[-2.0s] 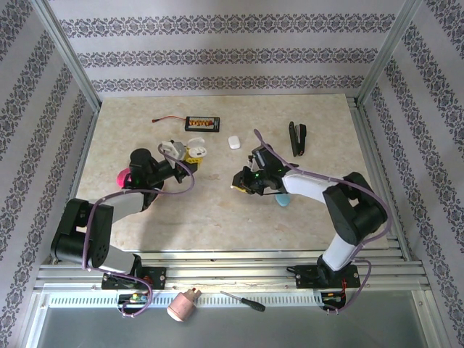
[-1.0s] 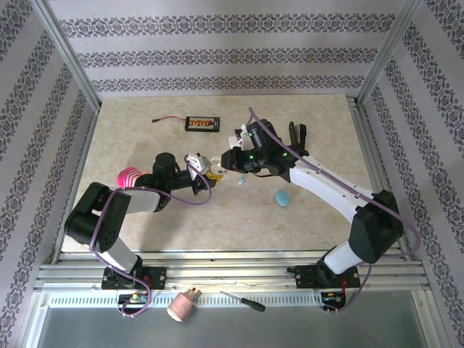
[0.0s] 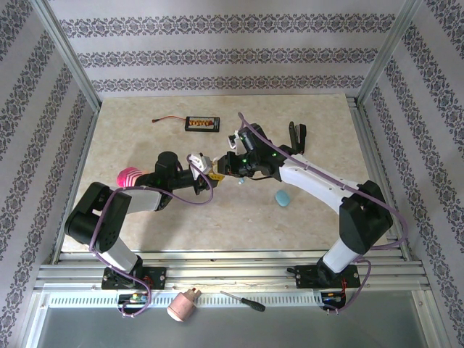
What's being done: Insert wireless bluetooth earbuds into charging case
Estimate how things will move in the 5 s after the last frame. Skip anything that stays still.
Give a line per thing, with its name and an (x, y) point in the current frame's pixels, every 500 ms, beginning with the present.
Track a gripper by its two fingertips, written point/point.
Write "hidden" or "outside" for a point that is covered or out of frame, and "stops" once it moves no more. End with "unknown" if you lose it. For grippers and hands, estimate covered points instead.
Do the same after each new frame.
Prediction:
white charging case: (220, 165) (221, 165) (221, 165) (221, 165) (221, 165) (220, 162) (221, 158) (221, 156) (226, 153) (239, 147) (252, 141)
robot's left gripper: (221, 168)/(224, 176) (221, 168)/(224, 176) (221, 169)/(224, 176) (221, 167)/(224, 175) (221, 166)/(224, 174) (220, 163)/(223, 171) (221, 156)/(224, 163) (221, 155)/(225, 163) (222, 155)/(225, 162) (218, 150)/(227, 169) (218, 157)/(229, 179)
robot's right gripper: (216, 170)/(219, 170) (217, 170)/(220, 171) (213, 171)/(220, 172) (223, 157)/(235, 158) (223, 151)/(238, 154) (227, 158)/(241, 162) (226, 152)/(231, 162) (223, 153)/(224, 158) (222, 154)/(223, 159) (234, 151)/(236, 154) (252, 136)/(255, 139)

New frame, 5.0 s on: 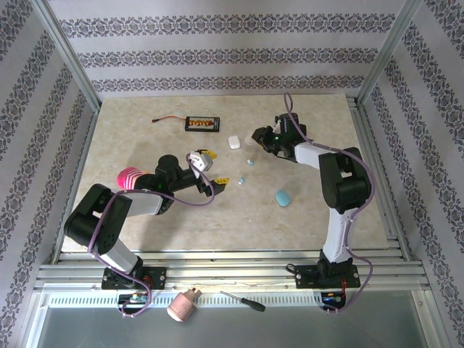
blue charging case: (282, 198) (282, 198) (282, 198) hidden hidden hidden hidden hidden hidden (260, 185) (242, 182)
robot's left gripper: (218, 157)/(229, 179) (218, 157)/(229, 179) (216, 160)/(228, 181) (211, 155)/(225, 175) (210, 157)/(224, 176) (210, 157)/(224, 176) (210, 157)/(224, 177) (210, 157)/(225, 177) (211, 158)/(225, 177) (220, 165)/(229, 186) (227, 175)/(229, 194)
robot's right gripper: (252, 136)/(255, 140) (252, 137)/(262, 143) (256, 164)/(280, 163) (270, 203)/(293, 203) (269, 204)/(286, 204) (271, 205)/(285, 205) (274, 204)/(285, 204) (272, 200)/(283, 200) (273, 199)/(281, 199) (251, 189)/(257, 185) (233, 187)/(235, 181)

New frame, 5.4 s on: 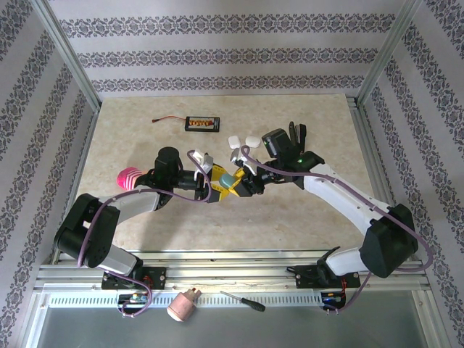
robot's left gripper: (230, 178)/(229, 192) (231, 179)/(229, 193) (231, 183)/(230, 197) (231, 186)/(230, 198) (231, 188)/(230, 196) (231, 187)/(230, 195) (231, 188)/(230, 195) (231, 185)/(231, 192) (232, 180)/(231, 187) (231, 181)/(230, 188) (231, 176)/(231, 190)
robot's right gripper: (229, 190)/(230, 183) (231, 191)/(232, 185) (233, 195)/(234, 189) (232, 195)/(233, 189) (233, 196)/(234, 190) (233, 195)/(235, 185) (237, 185)/(242, 174) (239, 179)/(247, 163) (236, 176)/(240, 168) (236, 176)/(236, 175) (237, 173)/(237, 172)

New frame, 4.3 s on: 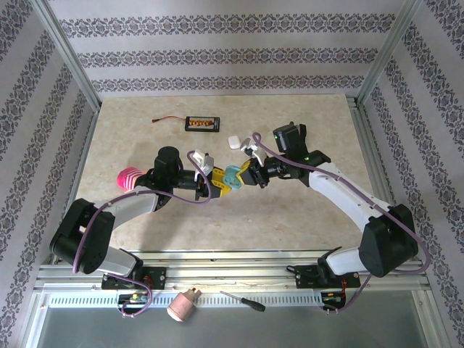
blue charging case: (233, 177) (233, 176) (233, 175) (232, 175) (232, 174) (232, 173) (233, 173) (225, 166) (218, 160) stops
robot's left gripper: (231, 181)/(230, 188) (231, 178)/(230, 189) (231, 175)/(231, 191) (232, 175)/(232, 188) (232, 175)/(232, 188) (232, 177)/(232, 185) (232, 177)/(231, 185) (225, 171)/(225, 178) (215, 161)/(217, 168) stops
robot's right gripper: (235, 177)/(236, 174) (236, 175)/(237, 174) (236, 173)/(236, 172) (236, 173)/(236, 172) (236, 173)/(236, 172) (236, 173)/(236, 172) (235, 173)/(241, 163) (246, 162)/(258, 148) (260, 150)/(273, 150) (241, 172)/(250, 174) (237, 175)/(245, 177)

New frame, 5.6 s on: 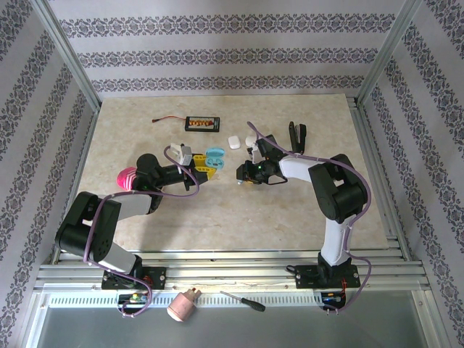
blue earbud: (240, 181) (239, 182) (246, 180) hidden hidden hidden hidden hidden hidden hidden (215, 165)
robot's right gripper: (236, 177)/(241, 179) (236, 178)/(239, 179) (242, 177)/(245, 177) (251, 168)/(253, 168) (233, 160)/(235, 160) (218, 158)/(220, 159) (215, 160)/(217, 160) (214, 160)/(216, 160) (215, 160)/(217, 160) (211, 160)/(216, 161) (227, 154)/(238, 156)

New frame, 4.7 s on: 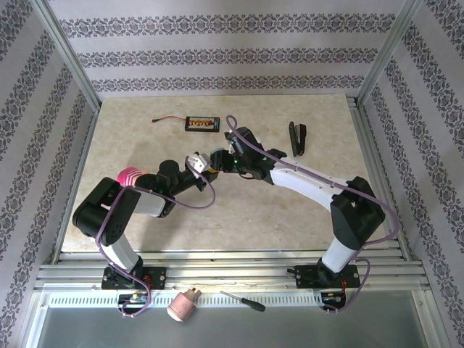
blue earbud: hidden (250, 162) (250, 162) (250, 163) (252, 170) (253, 170) (252, 170) hidden hidden hidden (254, 171)
robot's right gripper: (211, 161)/(221, 162) (242, 149)/(252, 152) (242, 150)/(250, 152) (240, 156)/(247, 158) (243, 165)/(250, 167) (247, 165)/(255, 167) (245, 162)/(252, 163) (248, 166)/(255, 167) (249, 171)/(256, 172) (248, 165)/(256, 167) (246, 163)/(255, 164)

